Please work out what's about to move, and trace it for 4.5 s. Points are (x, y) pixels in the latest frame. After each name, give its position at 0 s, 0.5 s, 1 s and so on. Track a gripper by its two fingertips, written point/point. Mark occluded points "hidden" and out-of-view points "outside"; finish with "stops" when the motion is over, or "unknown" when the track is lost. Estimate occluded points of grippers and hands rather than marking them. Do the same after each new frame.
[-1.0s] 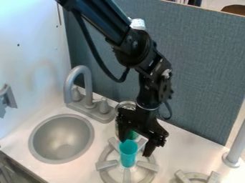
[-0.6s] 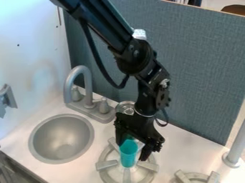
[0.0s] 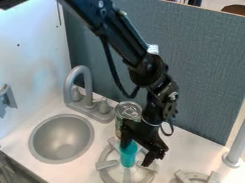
teal plastic cup: (128, 153) (128, 153) (129, 154) (128, 155) (114, 149) (82, 151) (67, 158) (81, 160) (80, 162) (78, 167)
black robot gripper: (123, 148)/(145, 165) (127, 150)/(147, 167) (129, 153)/(148, 171) (129, 157)/(136, 167) (116, 151)/(121, 159) (84, 151)/(89, 159) (68, 157)/(73, 165) (81, 161)/(86, 168) (81, 156)/(90, 164) (80, 144)/(99, 154)

